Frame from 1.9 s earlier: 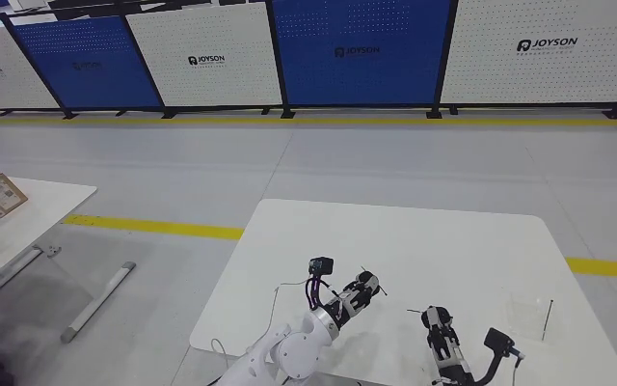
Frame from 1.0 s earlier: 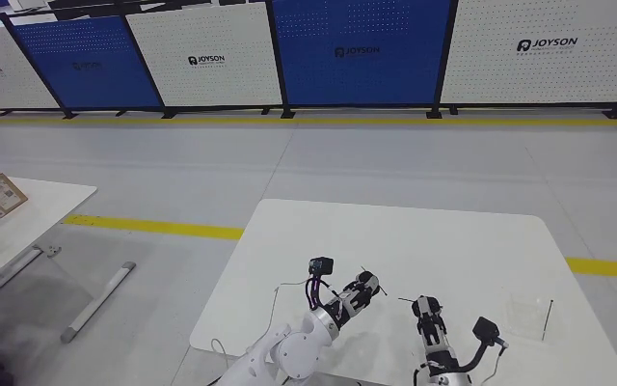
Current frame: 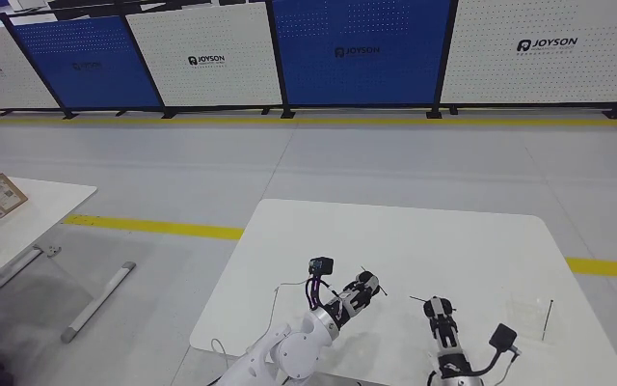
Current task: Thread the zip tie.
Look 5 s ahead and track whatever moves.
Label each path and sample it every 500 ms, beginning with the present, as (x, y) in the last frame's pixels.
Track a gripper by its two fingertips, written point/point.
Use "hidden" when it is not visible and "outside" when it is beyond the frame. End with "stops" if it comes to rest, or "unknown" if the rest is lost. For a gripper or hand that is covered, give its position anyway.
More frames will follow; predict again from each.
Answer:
black zip tie: (433, 303) (422, 304) (411, 305) (411, 305) (411, 305) (408, 302) (404, 298) stops
robot's right gripper: (432, 295)/(432, 295) (415, 299)/(415, 299) (411, 297)/(411, 298) (412, 297)/(412, 297) (411, 297)/(411, 297) (411, 297)/(411, 297) (404, 290)/(404, 290) stops

